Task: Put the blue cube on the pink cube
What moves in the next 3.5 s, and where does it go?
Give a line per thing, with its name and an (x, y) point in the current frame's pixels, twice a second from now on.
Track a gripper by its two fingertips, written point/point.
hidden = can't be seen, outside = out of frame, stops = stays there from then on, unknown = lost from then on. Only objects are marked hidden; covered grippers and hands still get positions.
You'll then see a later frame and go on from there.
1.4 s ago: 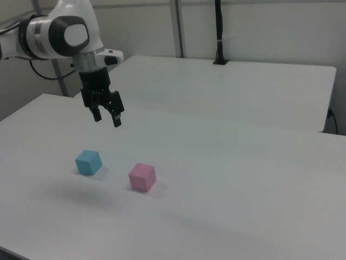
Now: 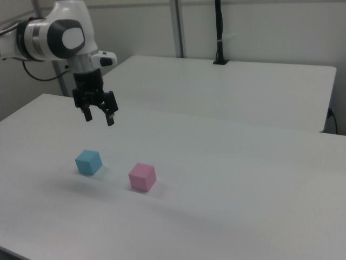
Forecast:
blue cube: (89, 162) (89, 162) (89, 161) (89, 157) (115, 157) (141, 156) (140, 159) (140, 161)
gripper: (112, 124)/(92, 120) (97, 142)/(77, 140) (98, 160)/(79, 158) (94, 158)/(82, 156) (128, 145)/(115, 143) (148, 156)/(135, 154) (147, 162)/(133, 160) (150, 159)/(127, 156)

